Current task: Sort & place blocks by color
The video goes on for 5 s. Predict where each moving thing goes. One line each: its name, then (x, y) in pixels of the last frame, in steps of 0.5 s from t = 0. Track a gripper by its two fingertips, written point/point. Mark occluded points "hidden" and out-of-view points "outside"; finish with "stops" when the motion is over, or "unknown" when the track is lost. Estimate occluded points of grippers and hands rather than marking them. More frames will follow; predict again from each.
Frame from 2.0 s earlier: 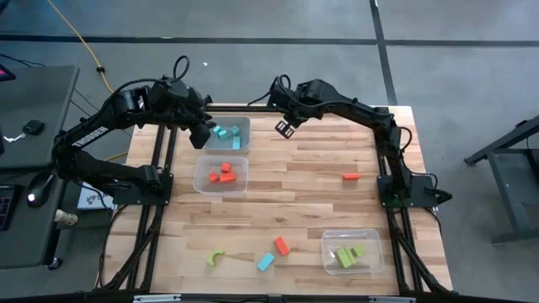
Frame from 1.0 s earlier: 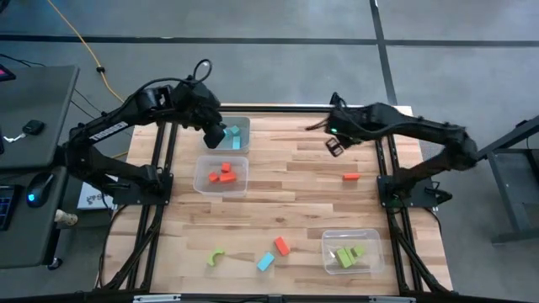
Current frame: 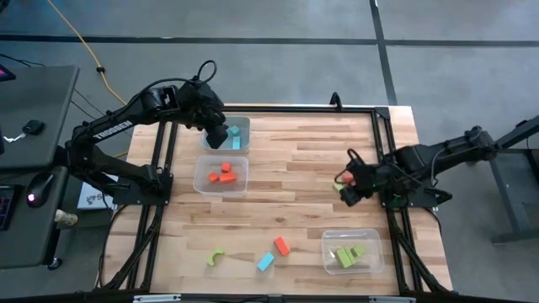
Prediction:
green rectangular block: (339, 188) (342, 223) hidden hidden hidden hidden hidden hidden (333, 242) stops
robot's left gripper: (224, 122)/(228, 127) (224, 122)/(228, 127) (224, 122)/(228, 127) (224, 122)/(228, 127) (224, 122)/(227, 127) (224, 122)/(227, 127) (223, 120)/(227, 125) (221, 117)/(226, 125) (221, 125)/(227, 134) (215, 142)/(220, 151) (226, 163)/(232, 172)
robot's right gripper: (342, 198)/(346, 196) (349, 233)/(352, 230) (351, 250)/(354, 246) (345, 250)/(349, 246) (343, 248)/(348, 244) (340, 248)/(347, 243) (336, 251)/(344, 245) (334, 244)/(343, 240) (330, 213)/(339, 211) (325, 193)/(334, 192) (319, 186)/(327, 183)

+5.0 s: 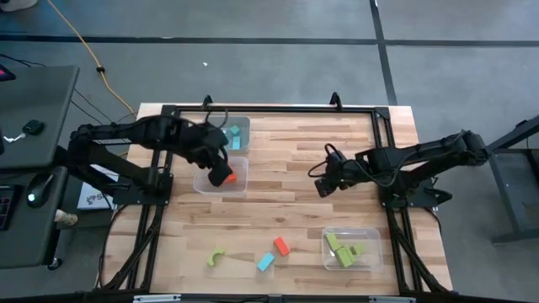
robot's left gripper: (226, 163)/(232, 172) (245, 196)/(251, 204) (255, 218)/(263, 226) (261, 234)/(269, 243) (258, 246)/(266, 254) (260, 253)/(268, 262) (268, 253)/(276, 261) (286, 243)/(294, 252) (278, 250)/(286, 259) (267, 248)/(275, 256) (264, 256)/(272, 264)

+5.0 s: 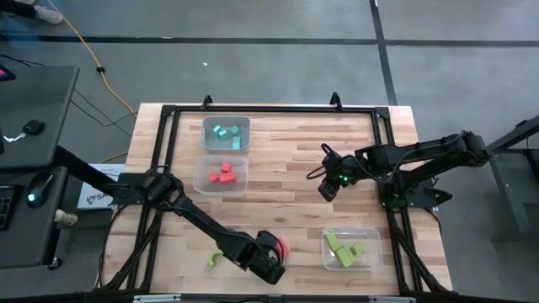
robot's left gripper: (264, 256)/(272, 264) (262, 256)/(269, 263) (264, 258)/(267, 260) (264, 218)/(266, 221) (257, 162)/(259, 165) (240, 124)/(242, 127) (233, 122)/(235, 124) (231, 133)/(233, 135) (236, 137)/(237, 139) stops
robot's right gripper: (321, 186)/(327, 179) (321, 186)/(327, 179) (321, 186)/(327, 179) (319, 186)/(325, 179) (317, 181)/(324, 175) (316, 176)/(324, 171) (316, 169)/(324, 167) stops

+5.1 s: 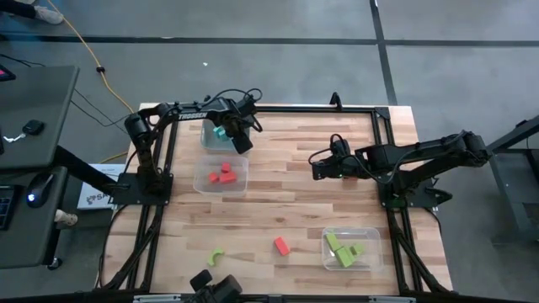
robot's left gripper: (238, 136)/(241, 140) (238, 135)/(241, 141) (238, 131)/(242, 137) (241, 116)/(245, 123) (256, 122)/(259, 130) stops
robot's right gripper: (315, 166)/(324, 164) (314, 166)/(323, 165) (317, 168)/(326, 166) (341, 176)/(351, 168) (347, 174)/(350, 163) (350, 175)/(353, 164) (353, 180)/(356, 169) (348, 181)/(350, 171) (349, 183)/(351, 172) (352, 183)/(354, 173) (353, 181)/(355, 173)

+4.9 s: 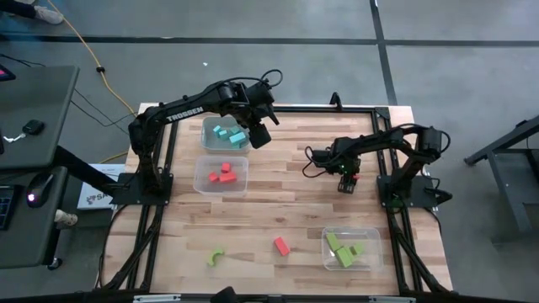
red block: (351, 177) hidden hidden (304, 149) (297, 146) (290, 143) (286, 141) (285, 140) (280, 140) (268, 140) hidden
robot's left gripper: (259, 125)/(262, 133) (258, 125)/(262, 133) (254, 127)/(257, 135) (252, 123)/(255, 131) (273, 131)/(273, 140) (280, 134)/(279, 143) (286, 135)/(286, 144) (286, 138)/(286, 141) (286, 142)/(286, 142) (270, 140)/(270, 141) (238, 153)/(238, 153)
robot's right gripper: (353, 181)/(355, 172) (354, 180)/(354, 178) (336, 178)/(336, 177) (307, 157)/(307, 155) (295, 140)/(296, 139) (291, 149)/(292, 147) (286, 147)/(286, 145) (284, 146)/(284, 144) (284, 148)/(285, 144) (283, 147)/(286, 135) (284, 146)/(287, 134)

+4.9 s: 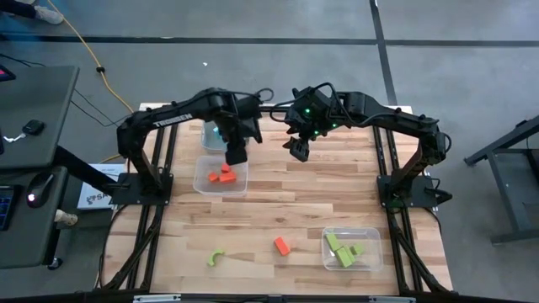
robot's left gripper: (241, 149)/(241, 150) (233, 164)/(233, 164) (230, 178)/(230, 178) (228, 181)/(228, 182) (224, 179)/(225, 182) (223, 178)/(224, 184) (215, 179)/(216, 185) (210, 175)/(212, 181) (204, 180)/(207, 186) (196, 197)/(200, 203) (190, 209)/(197, 216)
robot's right gripper: (284, 147)/(287, 134) (284, 146)/(287, 133) (284, 146)/(287, 133) (282, 145)/(286, 132) (282, 145)/(286, 133) (284, 146)/(289, 135) (286, 151)/(292, 142) (288, 156)/(295, 145) stops

